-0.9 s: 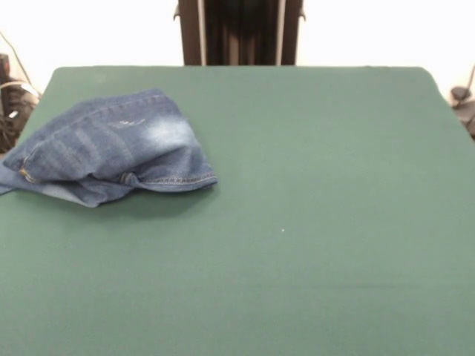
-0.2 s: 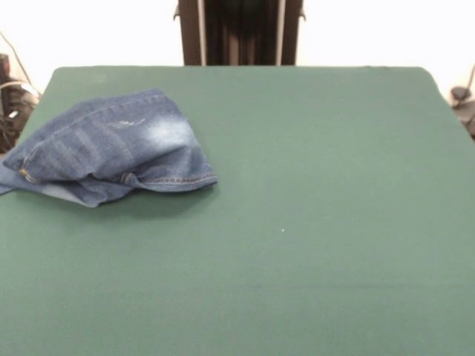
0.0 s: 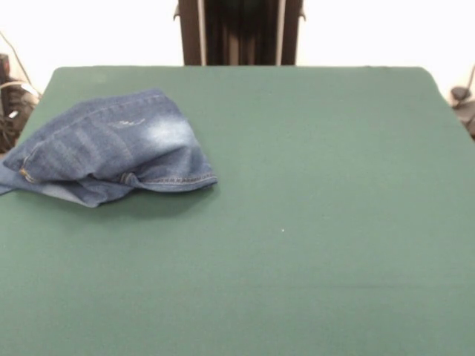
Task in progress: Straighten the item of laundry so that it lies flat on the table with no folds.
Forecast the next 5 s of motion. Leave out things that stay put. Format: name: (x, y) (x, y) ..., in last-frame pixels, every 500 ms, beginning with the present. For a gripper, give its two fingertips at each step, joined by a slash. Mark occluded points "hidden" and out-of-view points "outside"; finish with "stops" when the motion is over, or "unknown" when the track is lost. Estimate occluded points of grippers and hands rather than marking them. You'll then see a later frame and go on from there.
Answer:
red and black gripper: outside outside (9, 16)/(15, 3) (42, 52)/(48, 34) (68, 84)/(71, 65) (78, 107)/(82, 88) (87, 120)/(90, 105) (85, 121)/(87, 112) (56, 116)/(62, 108) (27, 98)/(39, 97) (78, 101)/(84, 100)

